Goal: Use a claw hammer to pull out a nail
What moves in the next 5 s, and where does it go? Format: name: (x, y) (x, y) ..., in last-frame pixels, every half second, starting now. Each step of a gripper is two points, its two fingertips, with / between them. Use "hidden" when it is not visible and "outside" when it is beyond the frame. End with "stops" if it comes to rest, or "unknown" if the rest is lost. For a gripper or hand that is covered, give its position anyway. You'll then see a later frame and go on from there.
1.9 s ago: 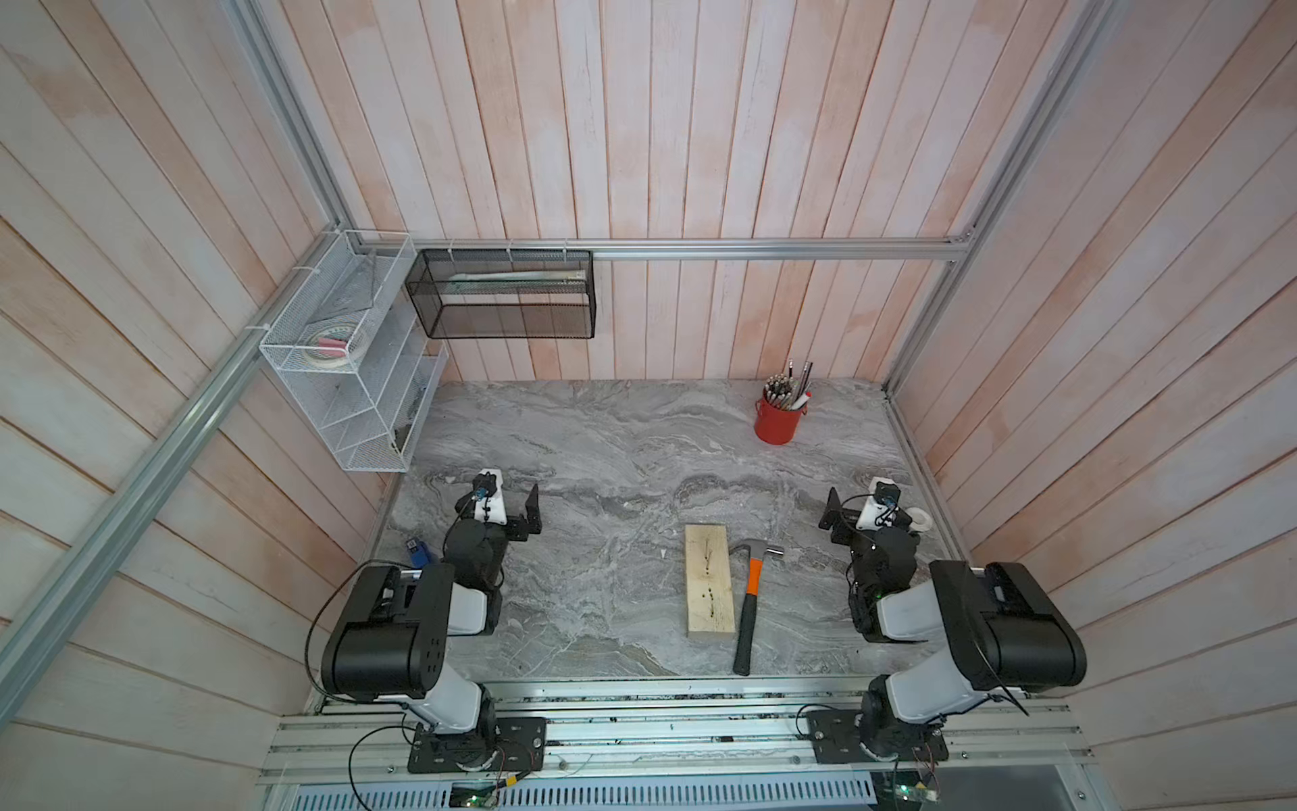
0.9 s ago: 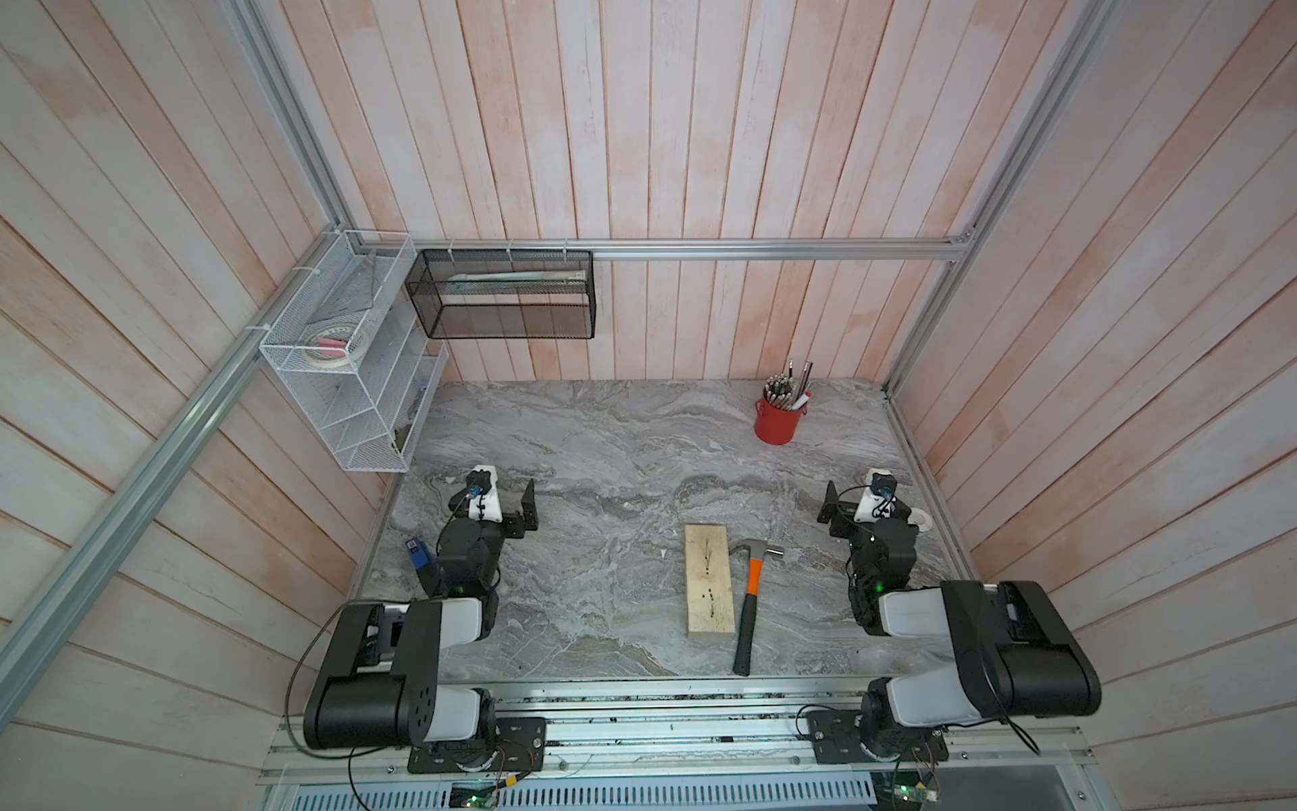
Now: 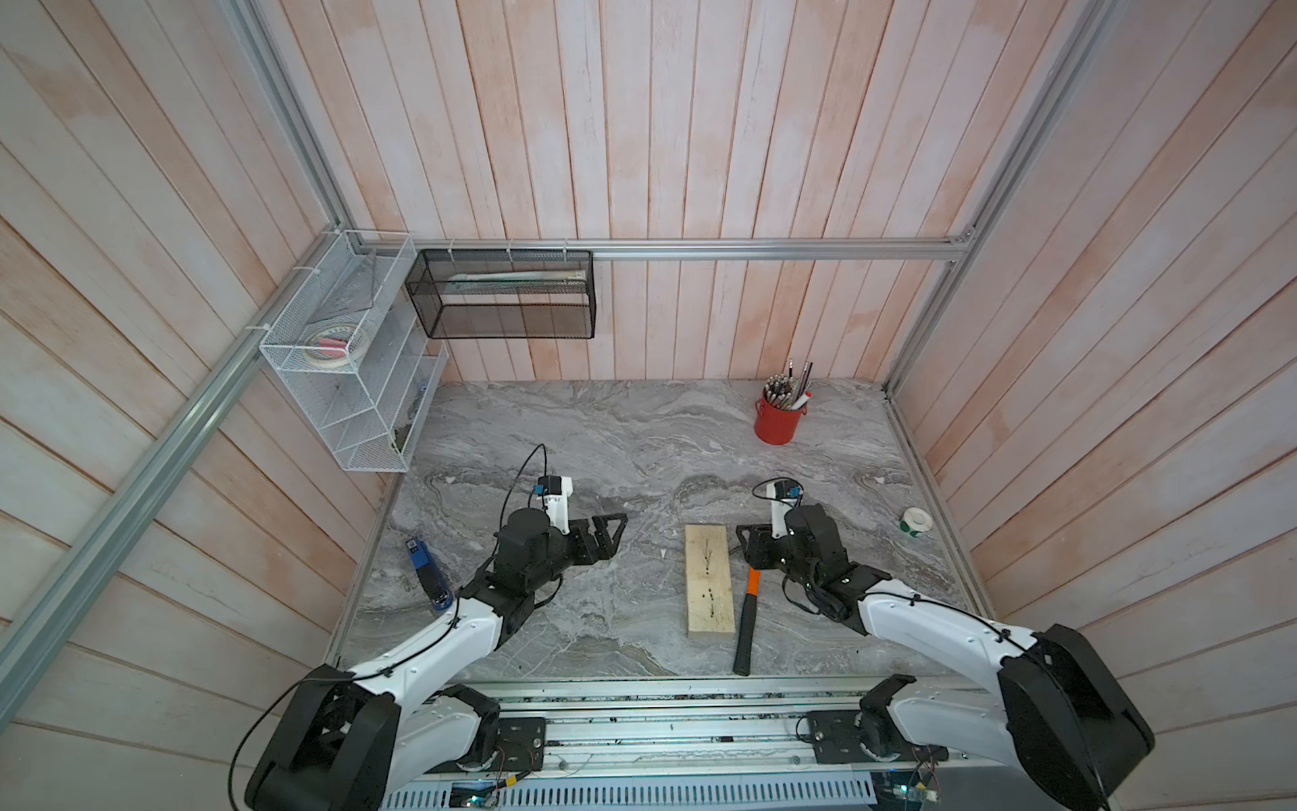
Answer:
wooden block with nails: (709, 578) (709, 578) (698, 579) (671, 560) (651, 543) (653, 543) (648, 527) stops
thin metal nail: (711, 610) (711, 610) (692, 610) hidden hidden (683, 529) (678, 513) stops
robot's left gripper: (588, 522)/(624, 518) (573, 557)/(612, 548) (583, 585)/(624, 580) (563, 609)/(602, 596) (576, 605)/(608, 592) (597, 582)/(615, 575) (597, 557)/(609, 552) (588, 561)/(613, 557) (608, 567)/(637, 574) (609, 569)/(640, 577) (639, 579)/(669, 597)
robot's right gripper: (738, 529)/(759, 529) (729, 567)/(748, 567) (726, 591)/(743, 589) (679, 594)/(695, 589) (665, 558)/(684, 554) (699, 564)/(720, 560) (691, 539)/(710, 535) (711, 584)/(742, 579) (728, 601)/(759, 600) (741, 614)/(771, 613) (734, 602)/(746, 602)

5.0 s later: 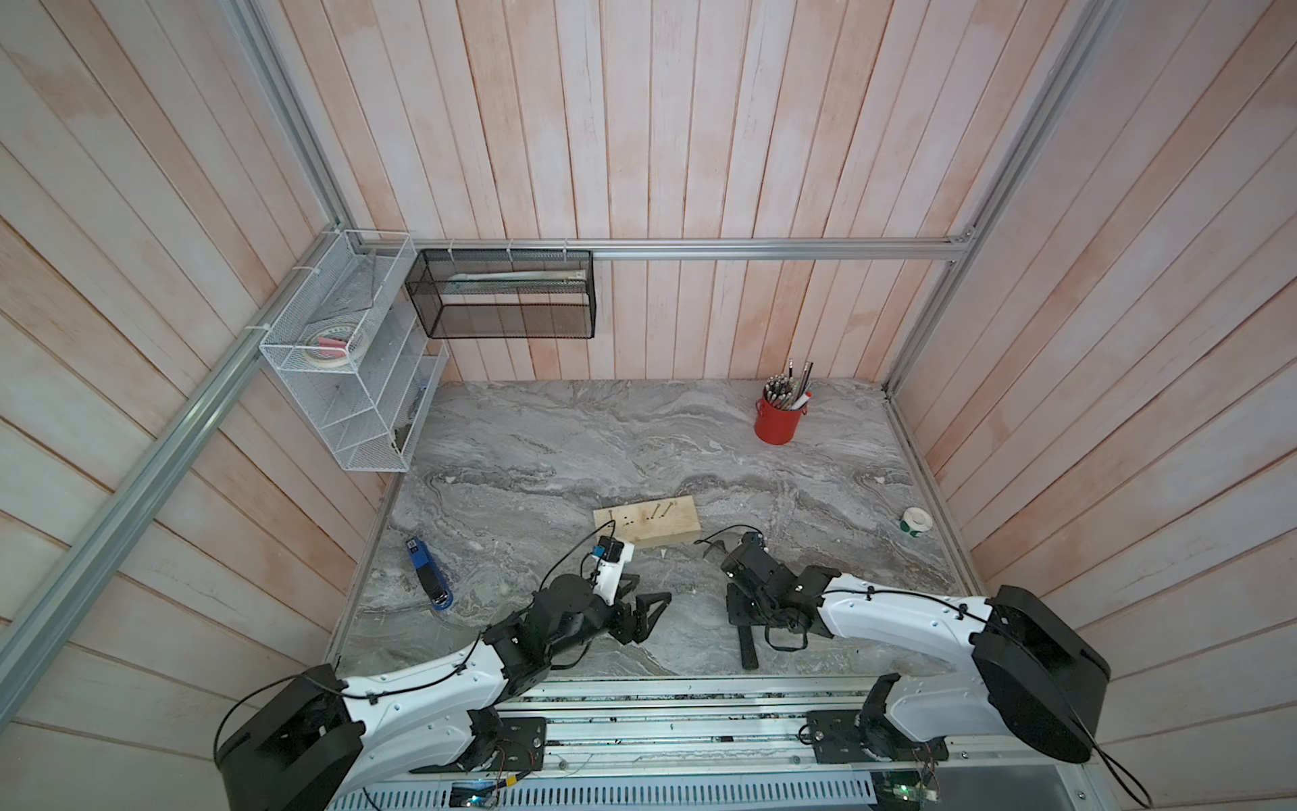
claw hammer with orange and black handle: (738, 596) (725, 576) (714, 566) (708, 563) (714, 558) (709, 532) (702, 519) (707, 534) (710, 536) (724, 531) (733, 525)
robot's left gripper: (639, 579)/(669, 597) (688, 618)/(715, 638) (714, 614)/(736, 628) (718, 605)/(730, 611) (701, 607)/(705, 607) (690, 586)/(696, 586) (677, 570)/(683, 569) (677, 582)/(684, 580) (669, 552)/(682, 547) (641, 492)/(661, 500) (686, 540)/(705, 564)
robot's right gripper: (734, 602)/(746, 602) (721, 579)/(733, 580) (709, 563)/(720, 566) (705, 565)/(713, 567) (712, 553)/(724, 555) (729, 555)/(759, 530) (704, 561)/(725, 528) (681, 547)/(694, 522) (678, 547)/(683, 538) (698, 533)/(704, 523) (719, 505)/(725, 498)

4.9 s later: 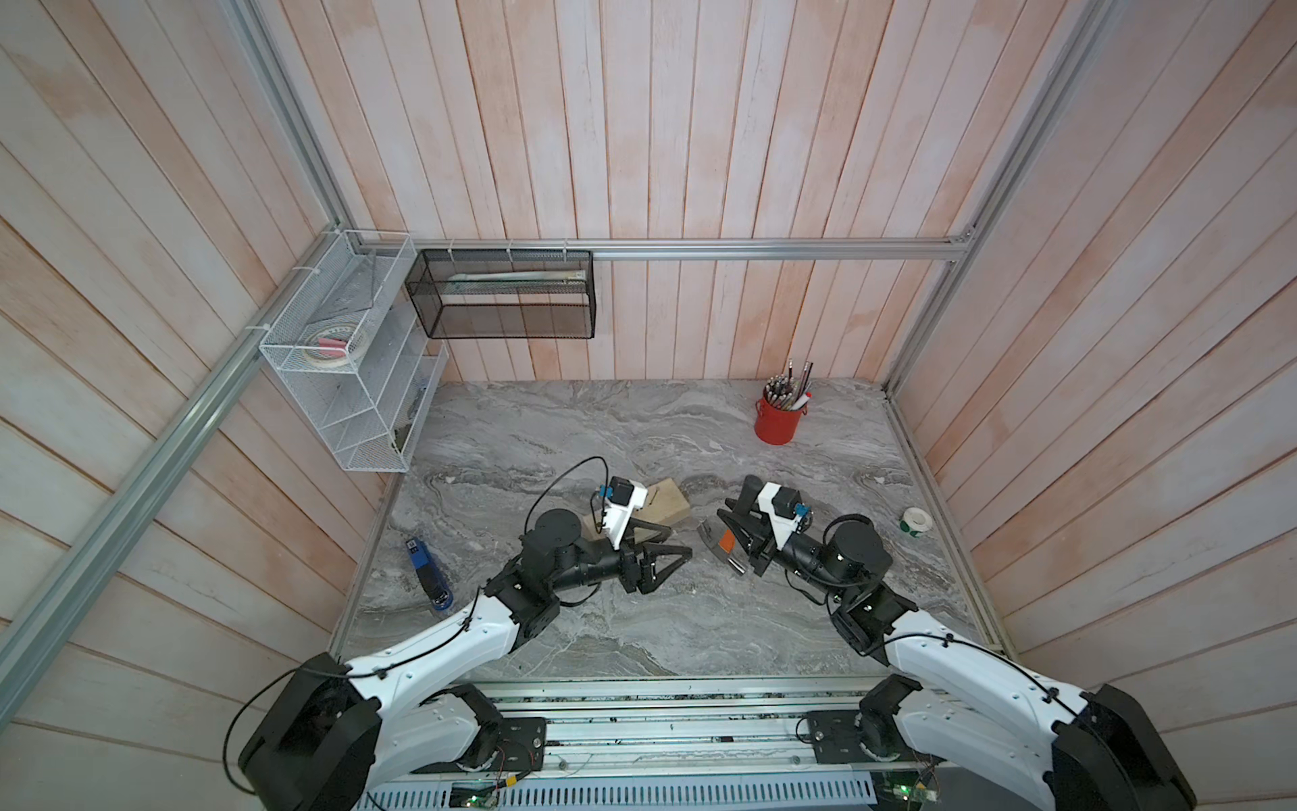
claw hammer with orange and black handle: (736, 527) (724, 517) (721, 516) (720, 518) (721, 523) (723, 530) (720, 536) (717, 539) (710, 543) (703, 540) (698, 536)
robot's left gripper: (671, 530)/(690, 552) (701, 534)/(723, 556) (703, 532)/(723, 550) (711, 535)/(718, 541) (710, 536)/(717, 542) (678, 533)/(695, 559) (706, 550)/(712, 589) (714, 548)/(718, 576) (721, 558)/(721, 564) (712, 544)/(714, 550) (706, 542)/(709, 547)
robot's right gripper: (719, 510)/(725, 502) (711, 490)/(719, 486) (705, 493)/(712, 491) (703, 496)/(710, 493) (703, 497)/(710, 495) (712, 502)/(717, 497) (702, 526)/(703, 518) (698, 533)/(698, 524) (689, 541)/(689, 532) (684, 514)/(700, 500) (689, 467)/(709, 464)

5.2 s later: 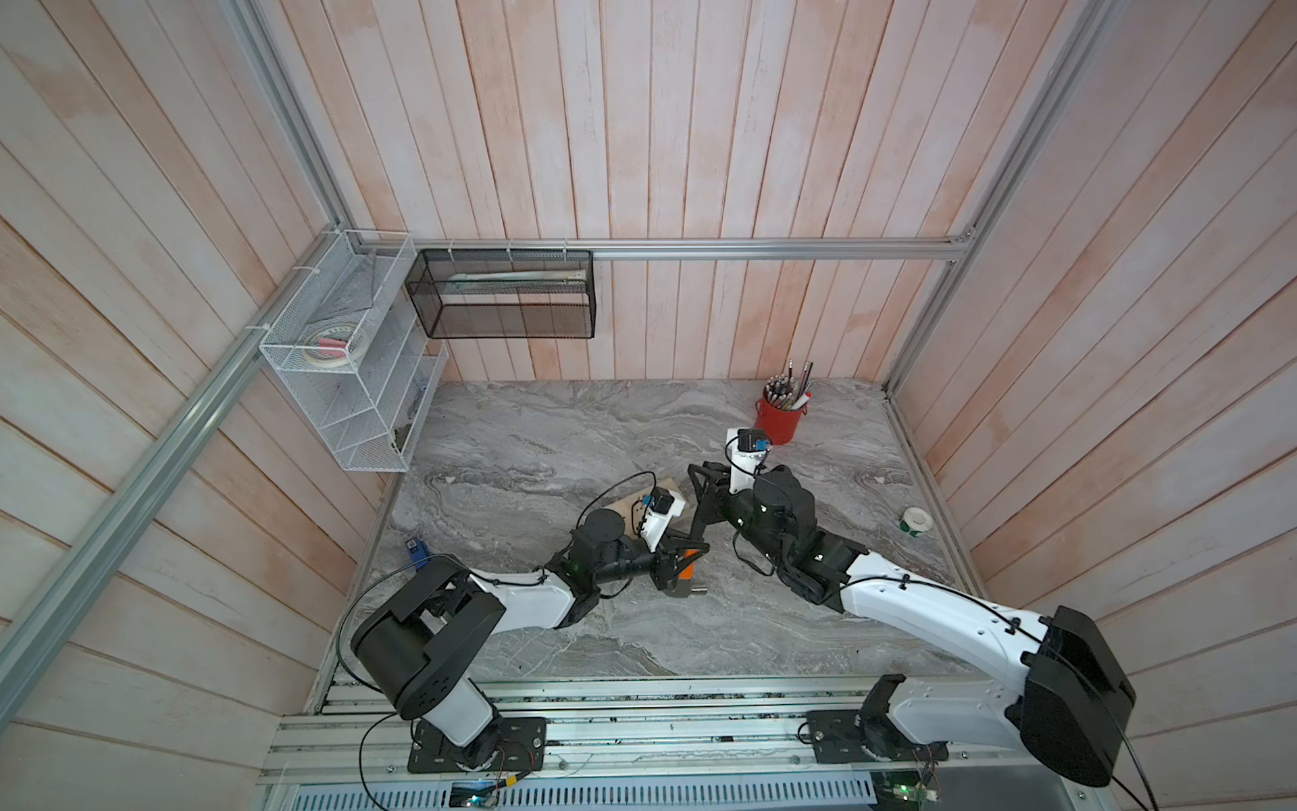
claw hammer with orange and black handle: (697, 537) (695, 535) (708, 533) (721, 531) (725, 524) (724, 498) (712, 464) (705, 460) stops
wooden block with nails: (636, 515) (636, 515) (636, 515) (636, 515) (636, 515) (650, 510) (663, 505) stops
thin metal nail: hidden hidden hidden (661, 495) (661, 495) (677, 492) (691, 489) stops
robot's left gripper: (704, 541)/(708, 546) (702, 542)/(706, 546) (692, 523)/(706, 540) (614, 497)/(634, 503) (576, 534)/(590, 525) (603, 525)/(612, 518) (617, 500)/(625, 496) (618, 499)/(627, 495) (606, 515)/(618, 510) stops
robot's right gripper: (692, 466)/(704, 465) (685, 466)/(696, 464) (691, 490)/(702, 484) (702, 492)/(713, 483) (706, 482)/(719, 473) (705, 452)/(717, 444) (697, 421)/(710, 414) (682, 420)/(693, 412) (675, 417)/(686, 409) (670, 413)/(681, 405) (688, 409)/(699, 403)

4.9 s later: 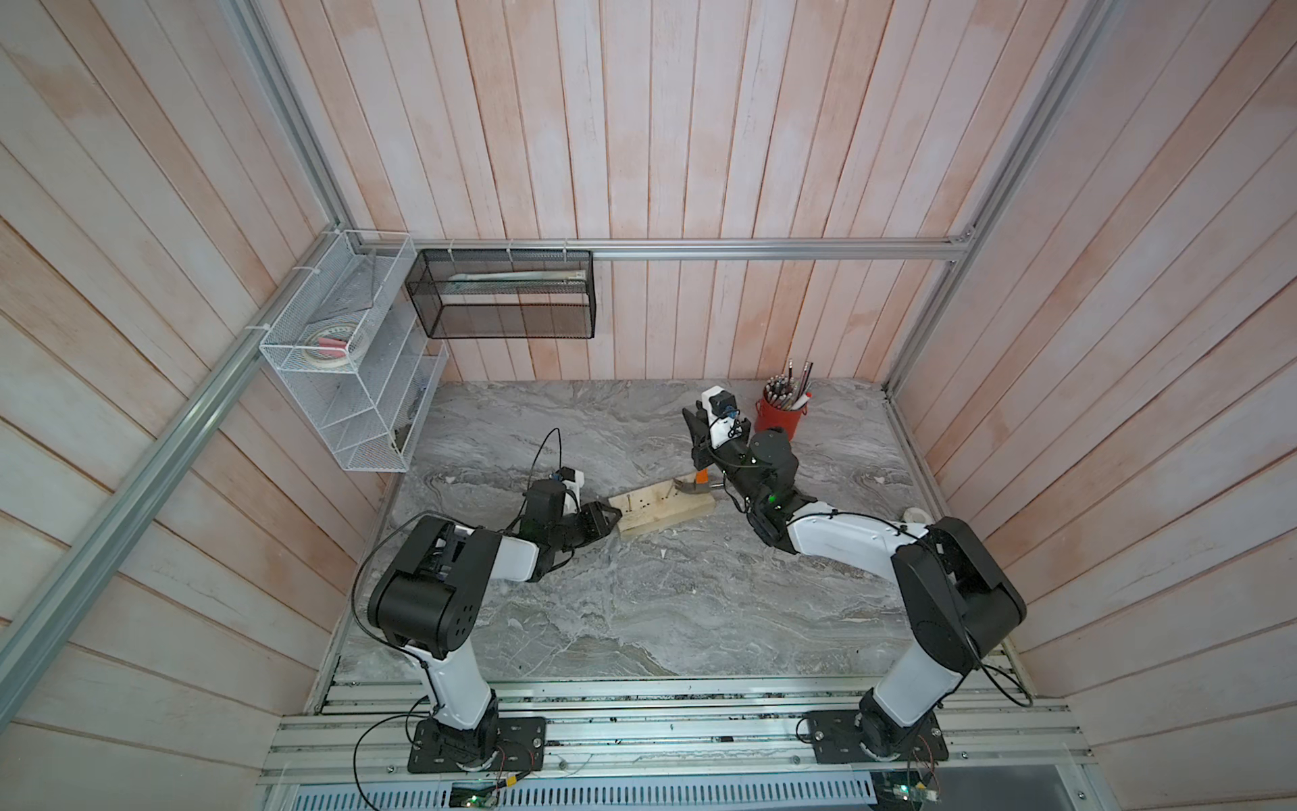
claw hammer with orange and black handle: (697, 456) (707, 458) (717, 458) (726, 460) (734, 462) (742, 468) (749, 470) (762, 452) (766, 454) (762, 466) (758, 479)
thin metal nail: (691, 489) (691, 487) (691, 485) (691, 483) (691, 483) (693, 481) (697, 479) (709, 483) (717, 507) (718, 518) (719, 530)
robot's left gripper: (609, 520)/(621, 514) (609, 519)/(621, 513) (610, 518)/(622, 513) (611, 517)/(623, 512) (612, 517)/(623, 512) (612, 517)/(624, 512) (612, 516)/(624, 512) (609, 508)/(623, 505) (676, 512)/(693, 530) (705, 527)/(717, 546) (717, 534)/(718, 535)
robot's right gripper: (683, 410)/(695, 404) (700, 408)/(711, 403) (718, 408)/(729, 405) (735, 412)/(745, 410) (749, 418)/(758, 417) (768, 426)/(777, 426) (788, 433)/(796, 435) (786, 382)/(795, 383) (767, 379)/(777, 377) (757, 401)/(767, 398) (756, 404)/(764, 401)

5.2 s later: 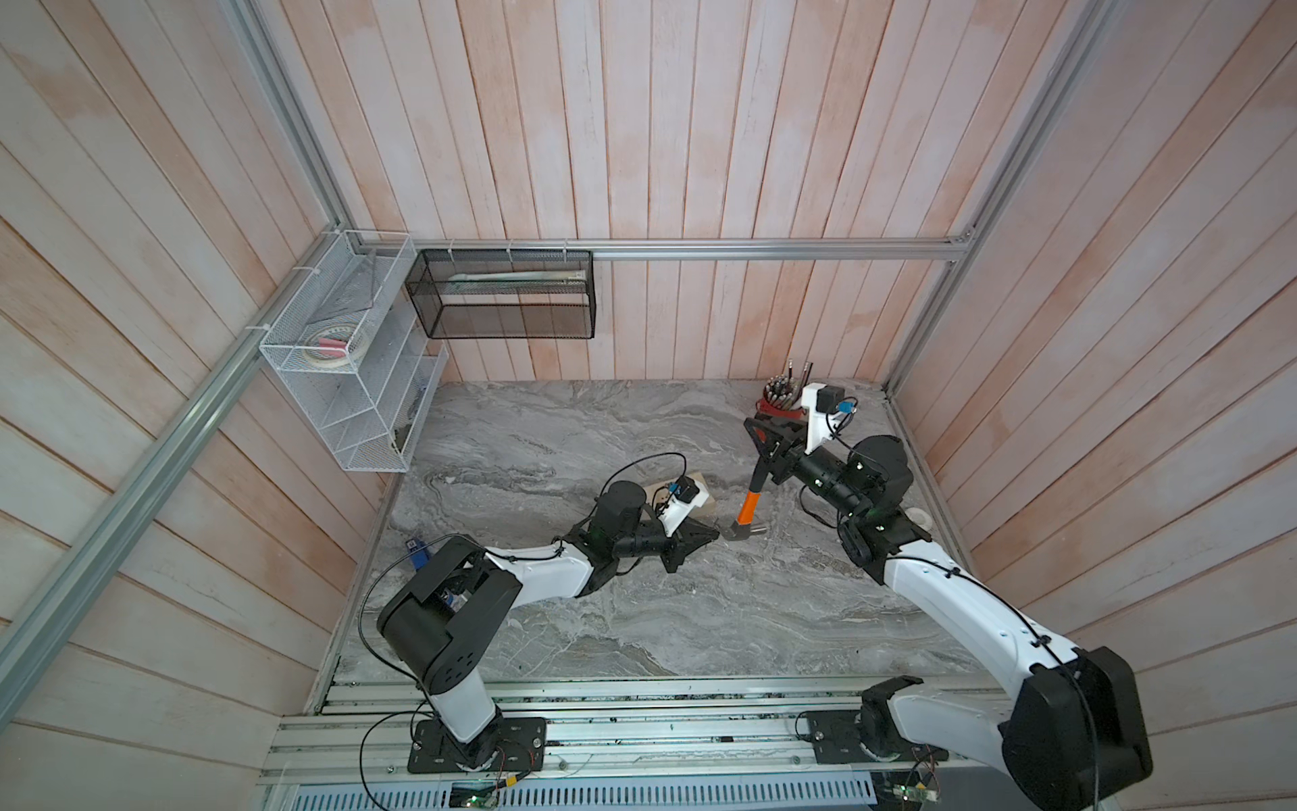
claw hammer with orange and black handle: (756, 485) (745, 486) (708, 464) (691, 456) (689, 457) (690, 459) (690, 460) (690, 459) (703, 460) (713, 459) (719, 460)
robot's left gripper: (717, 533)/(717, 534) (667, 513)/(667, 513) (605, 533)/(606, 532) (599, 541)/(603, 539) (599, 537)/(609, 533) (612, 518)/(622, 515) stops
robot's right gripper: (747, 420)/(755, 415) (731, 429)/(741, 423) (681, 408)/(692, 401) (668, 412)/(679, 405) (666, 413)/(677, 406) (667, 417)/(678, 410) (665, 417)/(676, 410) (676, 415)/(687, 409) (697, 410)/(708, 406) (715, 409)/(725, 406) (728, 410)/(738, 408)

